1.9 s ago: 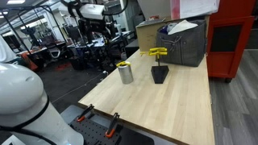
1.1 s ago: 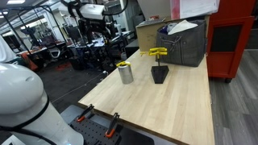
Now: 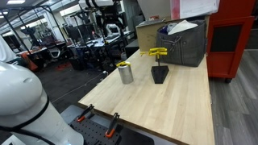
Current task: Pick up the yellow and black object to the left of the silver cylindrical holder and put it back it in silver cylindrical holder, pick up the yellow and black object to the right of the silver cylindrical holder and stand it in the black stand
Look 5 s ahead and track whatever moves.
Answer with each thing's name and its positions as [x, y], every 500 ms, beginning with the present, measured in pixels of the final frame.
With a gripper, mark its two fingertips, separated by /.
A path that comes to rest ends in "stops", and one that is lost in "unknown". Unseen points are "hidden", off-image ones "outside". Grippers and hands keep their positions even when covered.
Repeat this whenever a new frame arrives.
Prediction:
gripper: [123, 36]/[108, 36] [127, 30]/[115, 31] [126, 30]/[116, 31] [122, 36]/[114, 36] [117, 45]/[111, 44] [117, 53]/[111, 51] [121, 60]/[115, 58] [123, 62]/[116, 60] [123, 65]/[117, 63] [121, 64]/[119, 63] [121, 63]/[120, 62]

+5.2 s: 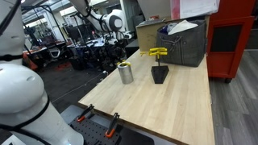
yellow and black T-handle hex key: [123, 68] [118, 61] [114, 54] [110, 48] [117, 54] [121, 59] [121, 62] [121, 64] stops
gripper: [121, 62]/[120, 62] [120, 51]/[119, 50] [111, 40]/[110, 39] [109, 43]/[108, 42] [117, 50]/[117, 49] [120, 54]/[120, 53] [120, 57]/[119, 56] [120, 60]/[119, 59] [120, 61]/[118, 59] [123, 59]/[118, 55] [125, 57]/[120, 53]

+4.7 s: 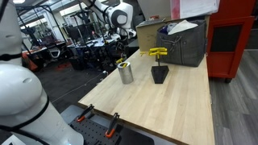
gripper: [124, 58]/[118, 53] [126, 57]/[121, 53] [127, 57]/[121, 54] [128, 59]/[120, 57] [127, 61]/[118, 59] [129, 63]/[119, 62] [128, 66]/[122, 65] [128, 66]/[124, 66] [129, 66]/[125, 65] [128, 53]/[128, 53] [126, 53]/[121, 53]

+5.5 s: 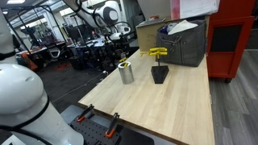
gripper: [127, 57]/[117, 57] [127, 59]/[118, 59] [130, 61]/[120, 61] [130, 63]/[122, 63] [127, 64]/[125, 64] [125, 63]/[125, 63] [128, 62]/[123, 62] [130, 62]/[120, 62] [129, 63]/[120, 63] [127, 64]/[123, 65] [126, 64]/[124, 64]

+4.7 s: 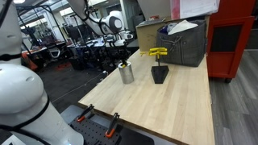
yellow and black T-handle hex key: [126, 69] [125, 68] [125, 60] [124, 51] [124, 51] [128, 58] [137, 62] [143, 60] [143, 58] [148, 59] [156, 62]
gripper: [126, 65]/[124, 65] [126, 63]/[124, 63] [126, 54]/[124, 54] [124, 46]/[122, 46] [123, 46]/[122, 45] [127, 53]/[127, 53] [136, 57]/[136, 57] [142, 54]/[142, 53] [142, 52]/[142, 52] [146, 55]/[146, 54] [155, 58]/[156, 57]

